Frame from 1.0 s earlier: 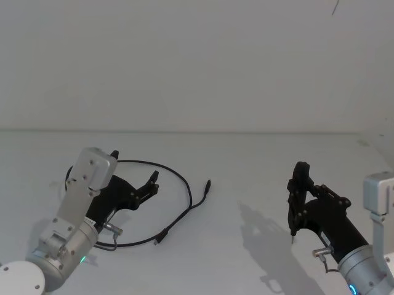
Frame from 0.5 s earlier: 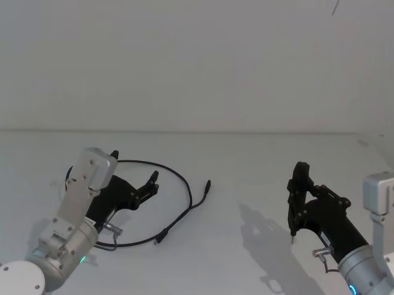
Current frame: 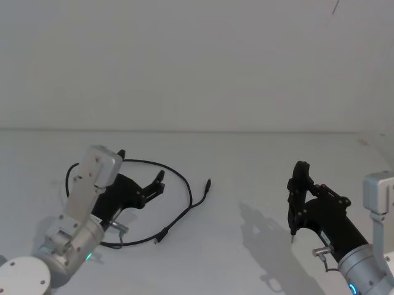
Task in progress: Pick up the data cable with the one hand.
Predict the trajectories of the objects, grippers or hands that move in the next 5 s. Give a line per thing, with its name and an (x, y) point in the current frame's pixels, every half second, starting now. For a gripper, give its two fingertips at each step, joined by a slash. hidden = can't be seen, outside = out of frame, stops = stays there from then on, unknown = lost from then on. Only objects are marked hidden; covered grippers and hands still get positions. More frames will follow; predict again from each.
black data cable: (137, 202) (137, 202) (137, 202) (137, 202) (137, 202) (137, 202) (137, 202) (139, 203) (141, 205) (143, 204) (148, 206)
left gripper: (122, 151)/(163, 171) (157, 163)/(194, 184) (181, 178)/(216, 197) (180, 180)/(214, 200) (183, 191)/(216, 215) (183, 200)/(213, 222) (182, 210)/(210, 230) (184, 218)/(198, 228) (187, 221)/(192, 224) (191, 216)/(195, 220) (195, 214)/(199, 218)

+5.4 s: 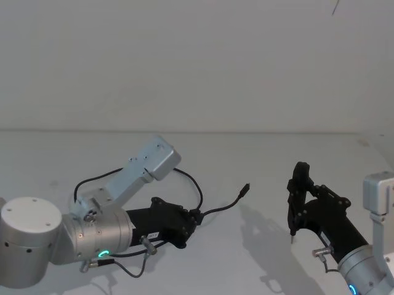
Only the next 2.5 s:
black test pen: (297, 199) (289, 170) (281, 148) (276, 140) (273, 141) (270, 143)
right gripper: (293, 180)/(306, 178) (287, 152)/(301, 151) (281, 129)/(295, 130) (276, 122)/(291, 123) (273, 123)/(288, 125) (271, 124)/(285, 126)

